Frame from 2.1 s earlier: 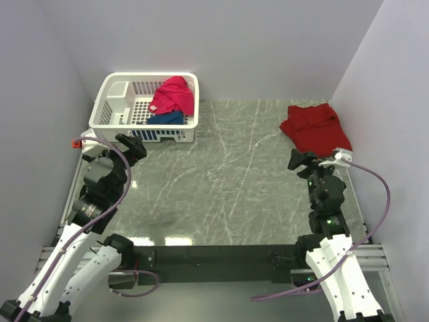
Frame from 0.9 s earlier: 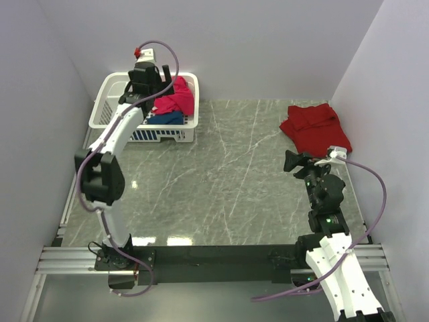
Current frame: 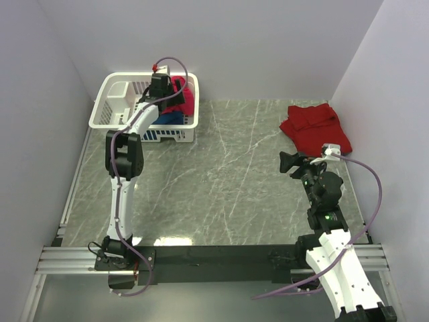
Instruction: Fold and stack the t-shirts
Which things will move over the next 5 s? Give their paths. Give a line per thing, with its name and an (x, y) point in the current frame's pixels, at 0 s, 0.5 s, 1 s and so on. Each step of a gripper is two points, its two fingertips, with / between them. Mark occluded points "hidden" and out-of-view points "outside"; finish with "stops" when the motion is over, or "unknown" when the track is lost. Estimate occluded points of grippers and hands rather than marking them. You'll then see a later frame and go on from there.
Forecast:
bright pink t-shirt: (173, 97) (173, 95) (171, 85) (175, 82) (193, 118) (196, 186) (196, 186) (195, 186) (196, 184) (203, 179) (224, 175)
robot's left gripper: (168, 102)/(184, 99) (173, 101)/(179, 100) (173, 92)/(174, 92) (165, 66)/(166, 66) (179, 108)/(188, 109) (174, 169)/(193, 168) (170, 192)/(184, 190) (174, 206)/(190, 203) (185, 209)/(189, 209) (189, 191)/(189, 191) (171, 154)/(173, 154)
robot's right gripper: (282, 152)/(299, 154) (280, 151)/(297, 153) (279, 151)/(295, 153) (279, 151)/(295, 153) (279, 153)/(294, 154) (248, 168)/(261, 165) (211, 195)/(223, 190) (204, 197)/(215, 194) (209, 198)/(209, 198) (227, 178)/(227, 178) (268, 154)/(268, 154)

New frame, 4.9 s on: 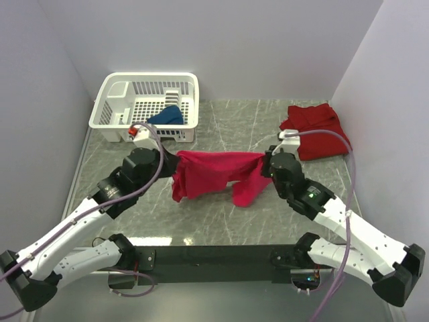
bright pink t-shirt: (222, 174) (240, 177) (241, 177) (241, 177) (241, 177) (241, 176) (235, 176) (219, 177) (205, 175) (192, 170) (195, 166)
robot's left gripper: (178, 157)/(179, 157) (172, 164)/(189, 161) (212, 189)/(226, 190) (216, 192)/(228, 194) (219, 197)/(227, 197) (221, 194)/(221, 194) (193, 151)/(193, 151) (168, 148)/(168, 148) (161, 147)/(161, 147) (150, 142)/(150, 142) (113, 121)/(113, 121)
robot's right gripper: (264, 156)/(264, 156) (257, 160)/(265, 160) (259, 165)/(270, 166) (258, 167)/(269, 168) (257, 168)/(267, 168) (256, 171)/(267, 172) (252, 182)/(262, 182) (247, 186)/(257, 186) (247, 188)/(257, 188) (254, 184)/(254, 184) (287, 139)/(287, 139)

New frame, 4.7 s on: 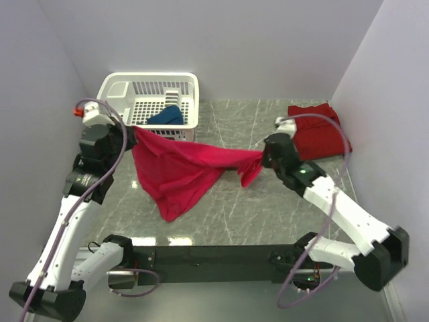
bright pink t-shirt: (186, 168) (204, 164) (208, 182) (208, 182) (208, 182) (207, 182) (206, 180) (207, 181) (207, 181) (209, 180) (218, 162)
robot's left gripper: (133, 128)/(133, 128) (113, 122)/(113, 122) (141, 142)/(141, 142) (143, 140)/(143, 140) (143, 140)/(143, 140) (142, 140)/(142, 140) (140, 140)/(140, 140) (140, 140)/(140, 140) (140, 140)/(140, 140) (140, 140)/(140, 140) (133, 130)/(133, 130)
robot's right gripper: (265, 154)/(265, 154) (297, 138)/(297, 138) (267, 161)/(279, 163) (256, 174)/(267, 175) (260, 179)/(271, 181) (265, 180)/(265, 180) (272, 170)/(272, 170) (270, 173)/(273, 173) (273, 172)/(273, 172) (279, 157)/(279, 157) (300, 128)/(300, 128)

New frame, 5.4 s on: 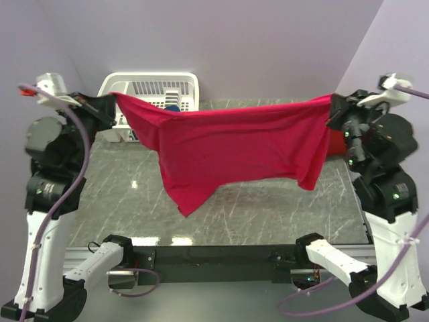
bright pink t-shirt: (226, 146) (223, 166) (223, 190) (227, 178) (218, 148) (208, 121) (214, 159) (216, 170) (216, 177) (215, 182) (215, 182)
robot's left gripper: (114, 94)/(114, 94) (77, 100)/(77, 100) (101, 106)/(101, 106) (120, 102)/(120, 102) (137, 63)/(137, 63) (115, 75)/(115, 75) (153, 164)/(153, 164) (157, 185)/(157, 185) (151, 189)/(166, 185) (174, 171)/(188, 166) (180, 178)/(195, 173)
robot's right gripper: (335, 94)/(335, 94) (385, 122)/(385, 122) (374, 127)/(374, 127) (344, 124)/(344, 124) (319, 66)/(319, 66) (319, 81)/(319, 81) (279, 162)/(279, 162) (276, 184)/(276, 184) (276, 192)/(287, 194) (249, 177)/(261, 178) (247, 176)/(256, 178)

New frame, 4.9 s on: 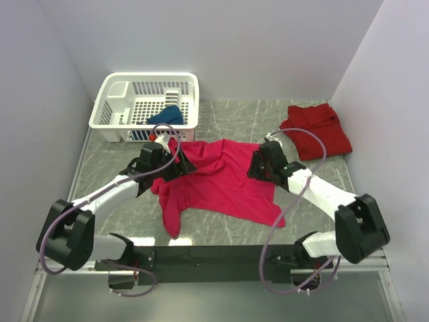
robot's left gripper: (182, 174)/(196, 169) (178, 184)/(193, 179) (175, 186)/(191, 181) (171, 185)/(187, 180) (166, 186)/(184, 181) (153, 187)/(172, 179) (150, 195)/(164, 188) (155, 195)/(160, 192) (150, 186)/(150, 186) (144, 185)/(144, 185) (144, 184)/(144, 184)
robot's right gripper: (247, 174)/(257, 175) (249, 174)/(257, 177) (252, 162)/(260, 165) (257, 147)/(265, 150) (250, 143)/(258, 144) (250, 179)/(259, 180) (276, 185)/(287, 190) (277, 189)/(290, 195) (276, 195)/(288, 202) (277, 202)/(288, 207) (285, 203)/(285, 203)

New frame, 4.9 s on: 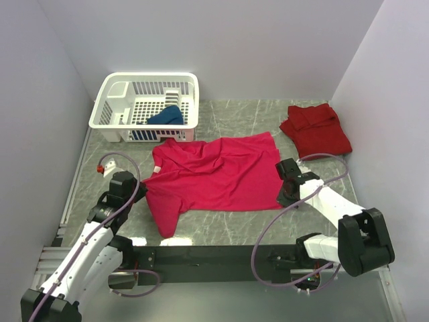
robot's left gripper: (144, 184)/(144, 184) (144, 185)/(144, 185) (136, 192)/(152, 179) (151, 195)/(168, 186) (172, 196)/(191, 192) (177, 194)/(196, 191) (177, 195)/(197, 194) (174, 195)/(194, 192) (173, 192)/(193, 189) (170, 190)/(190, 186) (175, 178)/(194, 174)
robot's right gripper: (284, 205)/(284, 205) (296, 195)/(296, 195) (278, 184)/(282, 185) (239, 185)/(246, 185) (265, 184)/(272, 185) (265, 186)/(271, 188) (276, 191)/(276, 191) (292, 196)/(293, 196) (282, 188)/(289, 192) (258, 180)/(264, 182) (253, 168)/(258, 170)

